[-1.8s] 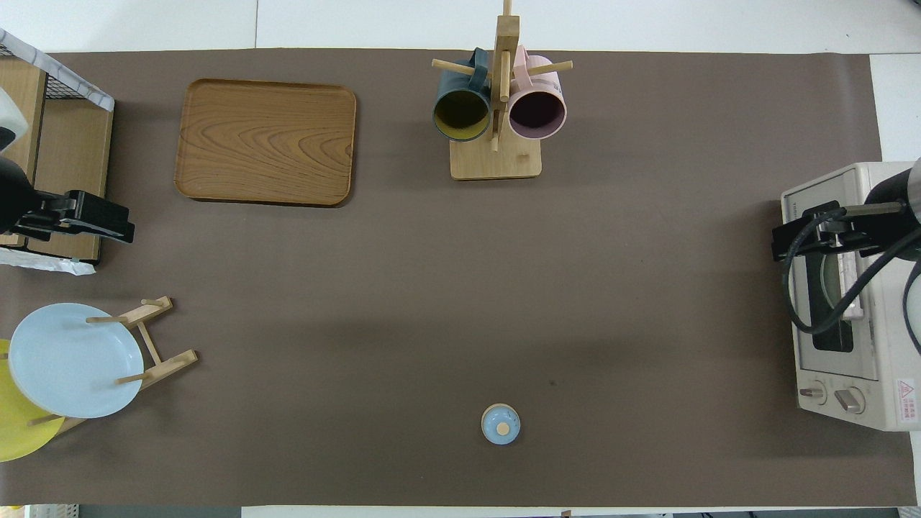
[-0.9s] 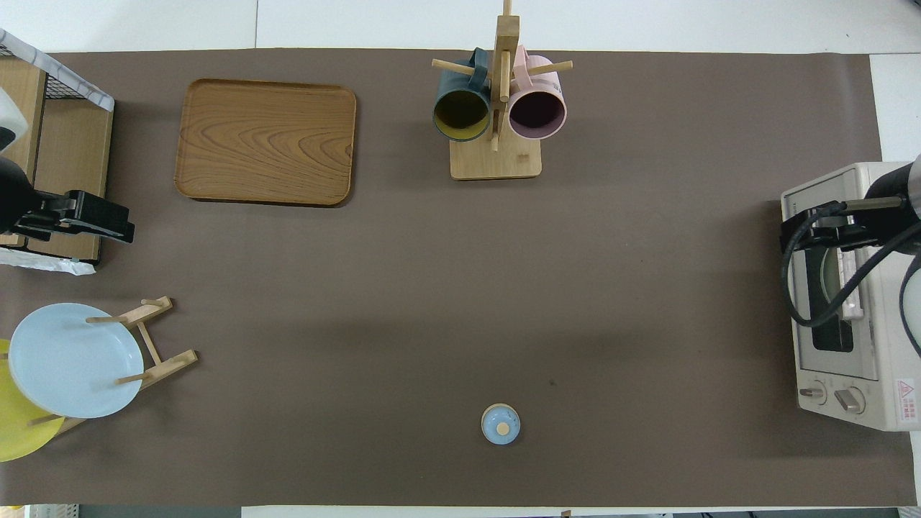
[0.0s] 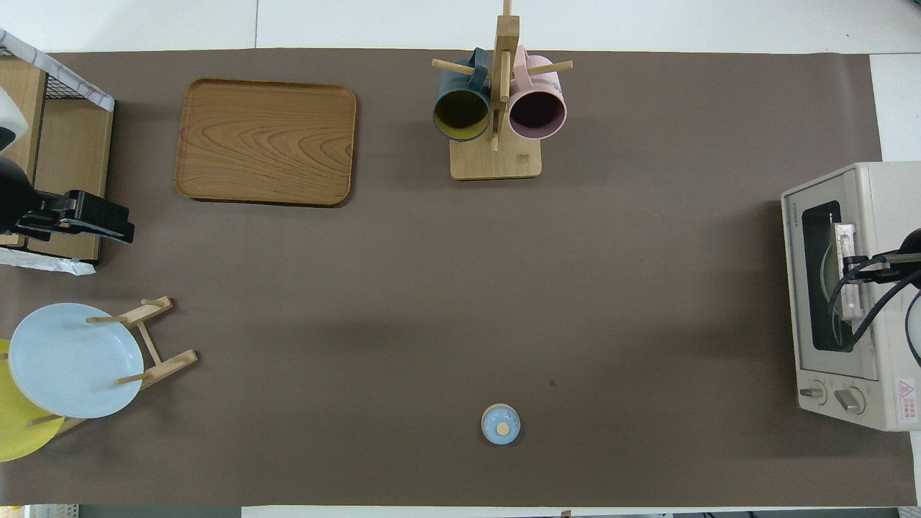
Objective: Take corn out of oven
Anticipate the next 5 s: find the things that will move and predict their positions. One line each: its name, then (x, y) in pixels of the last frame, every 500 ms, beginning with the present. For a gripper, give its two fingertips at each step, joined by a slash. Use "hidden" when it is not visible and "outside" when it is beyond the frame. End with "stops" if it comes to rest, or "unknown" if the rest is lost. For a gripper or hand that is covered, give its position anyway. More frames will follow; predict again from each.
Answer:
toaster oven door: (829, 276) (829, 276) (829, 276) (817, 276) (793, 277) (772, 278) (759, 279) (754, 281) (750, 281) stops
robot's right gripper: (850, 275)/(850, 275) (855, 282)/(855, 282) (851, 281)/(850, 281) (822, 277)/(821, 277) (784, 270)/(783, 270) (731, 271)/(731, 271) (715, 272)/(715, 272) (706, 273)/(706, 273) (697, 277)/(697, 277) (691, 288)/(691, 288) (678, 282)/(669, 282)

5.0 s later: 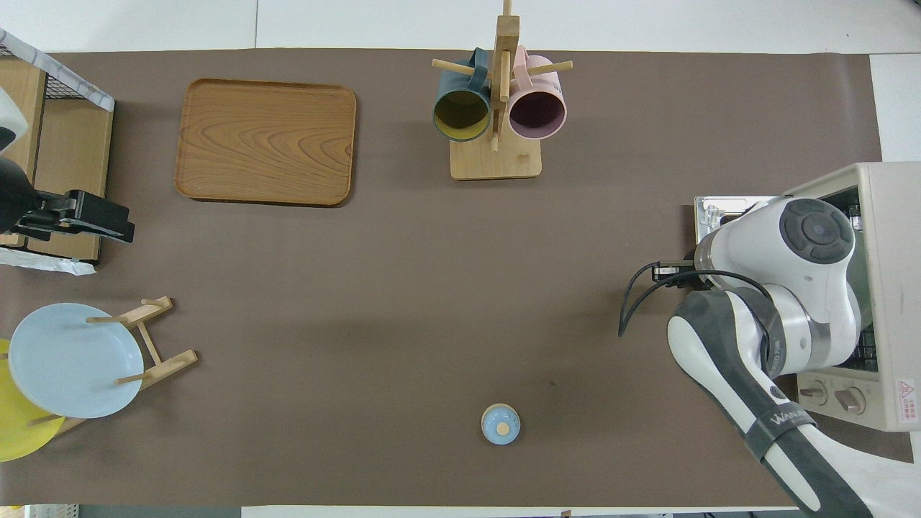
light green plate: (849, 276) hidden (823, 273) (820, 273) (817, 274) (817, 278) (816, 286) hidden (686, 276) (593, 288) (513, 303)
yellow corn cob: hidden hidden (806, 276) (804, 277) (803, 278) (806, 280) (811, 287) hidden (699, 279) (604, 291) (523, 306)
robot's right gripper: (676, 283)/(669, 283) (768, 257)/(712, 252) (777, 278)/(724, 274) (778, 294)/(733, 291) (787, 296)/(747, 295) (775, 301)/(749, 301) (771, 300)/(768, 301) (739, 291)/(738, 292) (662, 287)/(660, 287) (533, 288)/(531, 288) (454, 299)/(452, 299)

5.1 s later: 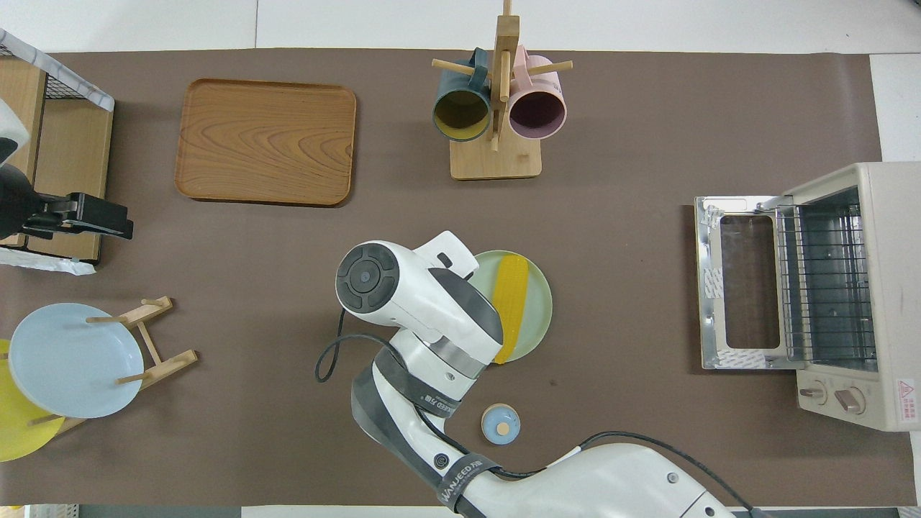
toaster oven door: (745, 282) (745, 282) (745, 282) (745, 282) (745, 282) (745, 282) (745, 282) (746, 282) (783, 278) (817, 276) (828, 276)
yellow corn cob: (507, 309) (499, 317) hidden (495, 317) (495, 317) (495, 317) (495, 317) (495, 317) (459, 296) (359, 239) (278, 177)
robot's left gripper: (122, 227)/(46, 228) (117, 227)/(41, 228) (129, 229)/(54, 228) (244, 248)/(177, 240) (400, 285)/(339, 275) (490, 307)/(435, 295) (514, 311)/(464, 299) (513, 314)/(476, 306) (489, 290)/(457, 287) (376, 223)/(342, 224) (292, 168)/(260, 170)
robot's right gripper: (448, 305)/(447, 305) (442, 313)/(433, 312) (476, 282)/(437, 277) (586, 288)/(569, 288) (652, 318)/(649, 318) (677, 330)/(676, 330) (686, 333)/(685, 333) (696, 334)/(695, 334) (754, 327)/(753, 327) (838, 328)/(833, 328) (856, 326)/(843, 328)

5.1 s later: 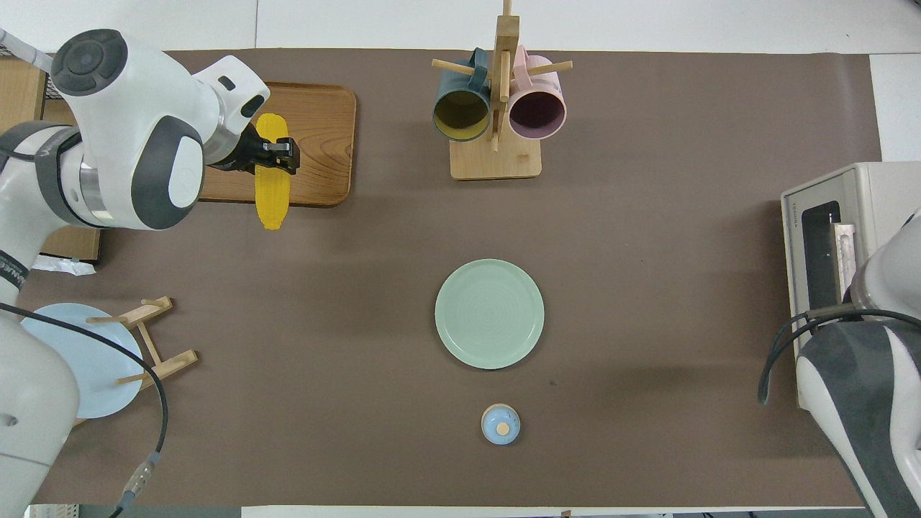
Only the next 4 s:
yellow corn cob: (272, 171) (261, 142) (263, 137) stops
robot's left gripper: (288, 162)/(257, 164) (276, 136)/(248, 137) (278, 131)/(250, 132) (285, 128)/(237, 130) (243, 109)/(187, 115) (137, 150)/(61, 159) (77, 232)/outside (93, 228)/(9, 239) (97, 239)/(15, 249)
robot's right gripper: (857, 327)/(843, 329) (860, 299)/(807, 306) (872, 254)/(792, 265) (864, 244)/(782, 257) (888, 237)/(806, 246) stops

